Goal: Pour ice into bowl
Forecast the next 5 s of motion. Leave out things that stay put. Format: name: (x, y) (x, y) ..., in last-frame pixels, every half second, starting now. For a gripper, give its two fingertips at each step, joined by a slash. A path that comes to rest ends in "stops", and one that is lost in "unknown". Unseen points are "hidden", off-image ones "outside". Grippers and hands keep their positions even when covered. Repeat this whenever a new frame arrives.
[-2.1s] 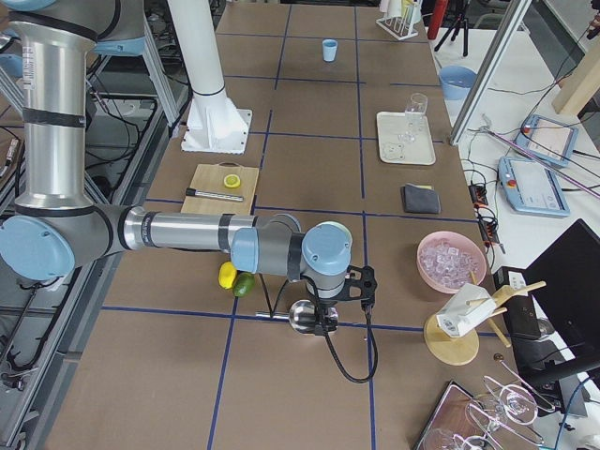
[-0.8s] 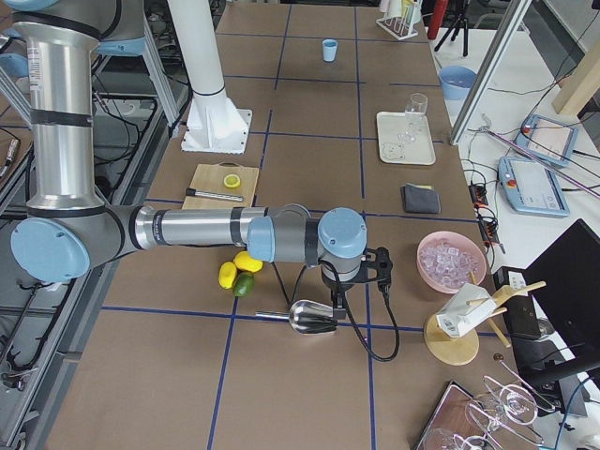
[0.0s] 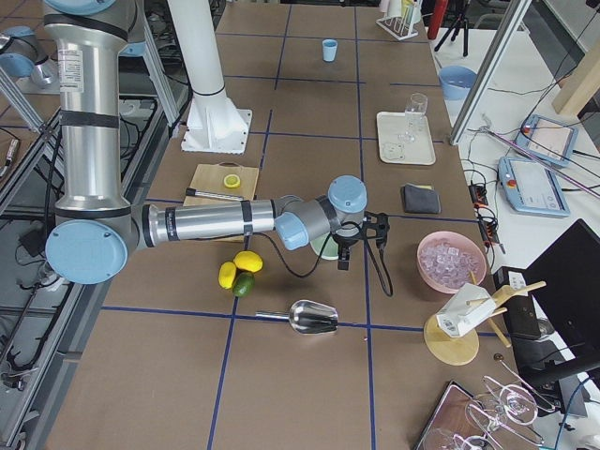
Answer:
light green bowl: (329, 243) (329, 243) (331, 235) (337, 211) (343, 187) (339, 152) (327, 110) (325, 101) (324, 96) (324, 91) (323, 90)
robot's left gripper: outside/(344, 6) outside/(339, 7) outside/(338, 5) outside/(338, 5) (340, 2)/(336, 10) (330, 20)/(327, 28) (326, 27)/(324, 35) (322, 36)/(320, 46) (321, 41)/(320, 51) (324, 49)/(322, 59) (327, 47)/(326, 58)
robot's right gripper: (346, 236)/(344, 264) (337, 241)/(336, 267) (330, 247)/(329, 271) (329, 254)/(329, 260) (333, 217)/(333, 218) (340, 146)/(340, 147) (320, 117)/(320, 118) (319, 106)/(318, 107) (318, 100)/(318, 101) stops

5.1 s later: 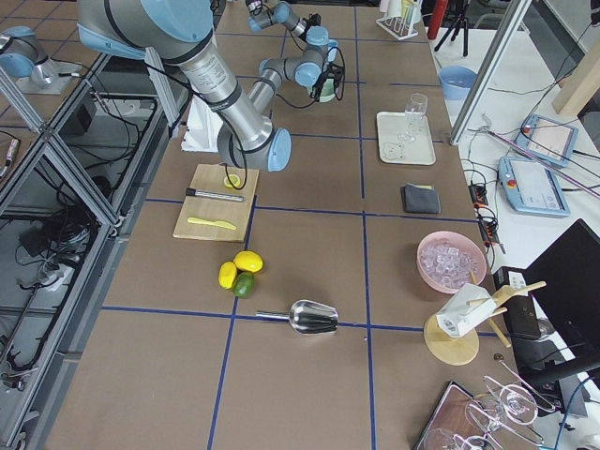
light blue cup: (330, 50) (335, 44) (341, 38) (345, 32) (346, 30) (347, 30) (348, 30) (341, 38) (332, 48) (331, 50) (330, 53)
robot's left gripper: (329, 46)/(328, 57) (334, 46)/(334, 57) (341, 42)/(340, 51) (348, 30)/(346, 39) (349, 28)/(346, 37) (351, 29)/(348, 37) (354, 26)/(352, 34) (346, 37)/(343, 45) (334, 49)/(332, 57) (332, 59)/(329, 69) (335, 51)/(333, 65)
robot's right gripper: (317, 100)/(317, 100) (315, 102)/(315, 103) (314, 101)/(314, 102) (317, 103)/(317, 103) (320, 104)/(319, 108) (327, 89)/(322, 106) (331, 94)/(325, 113) (329, 112)/(323, 132) (328, 119)/(322, 138) stops

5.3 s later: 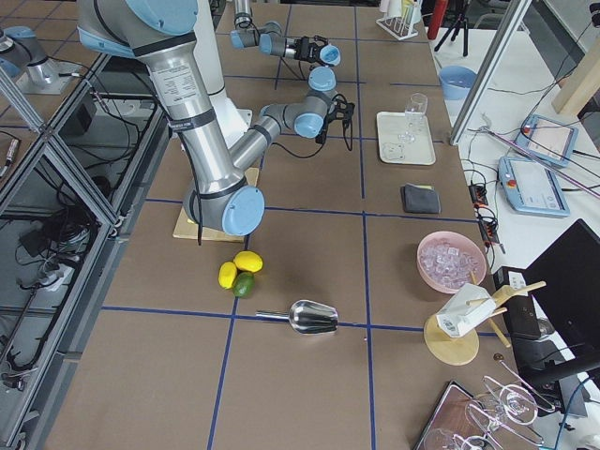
robot's left gripper: (336, 50)/(334, 65) (337, 49)/(334, 64) (338, 50)/(335, 63) (339, 49)/(336, 60) (339, 47)/(336, 58) (339, 46)/(336, 57) (339, 46)/(337, 56) (339, 44)/(337, 53) stops

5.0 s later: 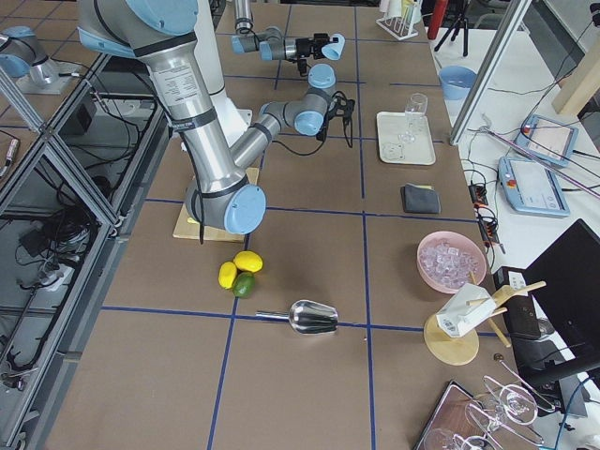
light blue cup: (333, 47) (332, 49) (330, 46) (328, 44) (328, 45) (328, 48) (333, 43) (337, 39) stops
robot's left gripper: (339, 41)/(337, 50) (339, 42)/(336, 52) (336, 39)/(331, 51) (335, 39)/(327, 53) (338, 39)/(330, 53) (334, 45)/(327, 58) (338, 42)/(333, 54) (341, 35)/(337, 46) (340, 29)/(337, 39) (341, 33)/(338, 43) (340, 36)/(337, 45)
robot's right gripper: (329, 119)/(323, 139) (329, 118)/(323, 138) (329, 116)/(323, 136) (328, 116)/(322, 136) (327, 114)/(321, 134) (325, 113)/(320, 133) (322, 108)/(316, 127) (324, 99)/(319, 117) (325, 93)/(320, 109) (323, 100)/(319, 112) (322, 105)/(322, 106)

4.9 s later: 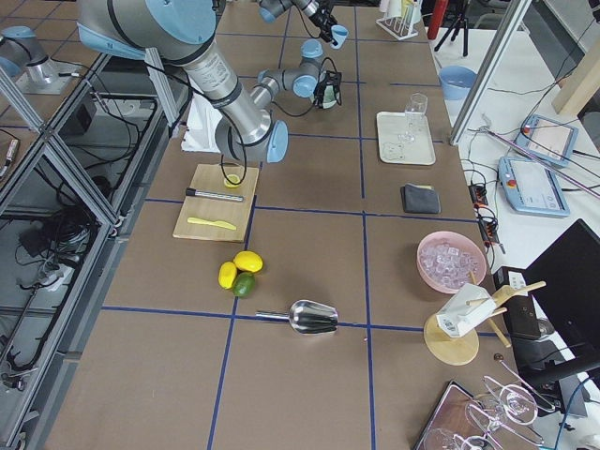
light green bowl: (324, 97) (334, 88) (341, 77) (342, 79) (342, 87) (337, 100) (333, 114) (331, 120) (329, 126) (326, 140) (324, 168)
light blue cup: (338, 37) (339, 36) (335, 39) hidden hidden hidden (330, 51) stops
robot's left gripper: (341, 36)/(337, 45) (341, 36)/(339, 44) (338, 39)/(338, 46) (333, 46)/(332, 54) (333, 48)/(332, 55) (333, 48)/(333, 55) (331, 45)/(331, 56) (332, 44)/(331, 54) (333, 40)/(331, 50) (336, 33)/(334, 44) (346, 19)/(343, 33)
robot's right gripper: (321, 106)/(321, 108) (328, 98)/(328, 99) (335, 86)/(335, 87) (337, 89)/(336, 90) (336, 97)/(336, 98) (331, 115)/(330, 116) (328, 127)/(327, 128) (326, 130)/(326, 131) (323, 136)/(323, 137) (317, 147)/(317, 148) (315, 169)/(315, 170)

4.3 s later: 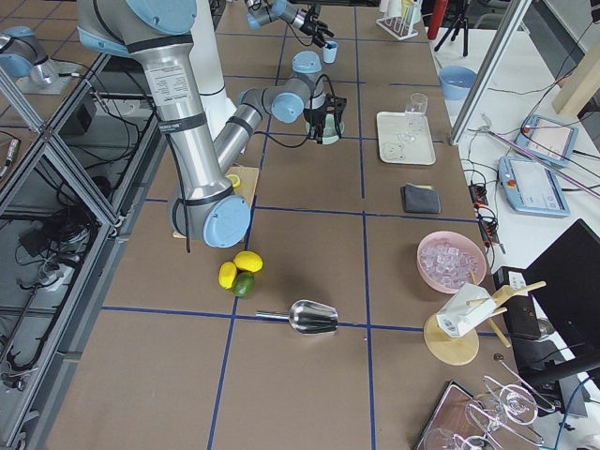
light green bowl: (327, 129) (325, 157) (323, 184) (318, 218) (314, 244) (313, 249) (313, 252) hidden (316, 250) stops
robot's left gripper: (334, 37)/(332, 48) (342, 26)/(339, 39) (350, 13)/(346, 28) (359, 5)/(354, 20) outside/(358, 13) outside/(356, 13) outside/(349, 10) outside outside outside outside
robot's right gripper: (321, 142)/(320, 143) (314, 158)/(314, 159) (319, 192)/(319, 193) (320, 236)/(320, 238) (314, 262)/(313, 264) (317, 258)/(315, 277) (321, 276)/(324, 303) (310, 277)/(313, 309) (308, 280)/(308, 313) (307, 279)/(307, 312) (306, 284)/(304, 318)

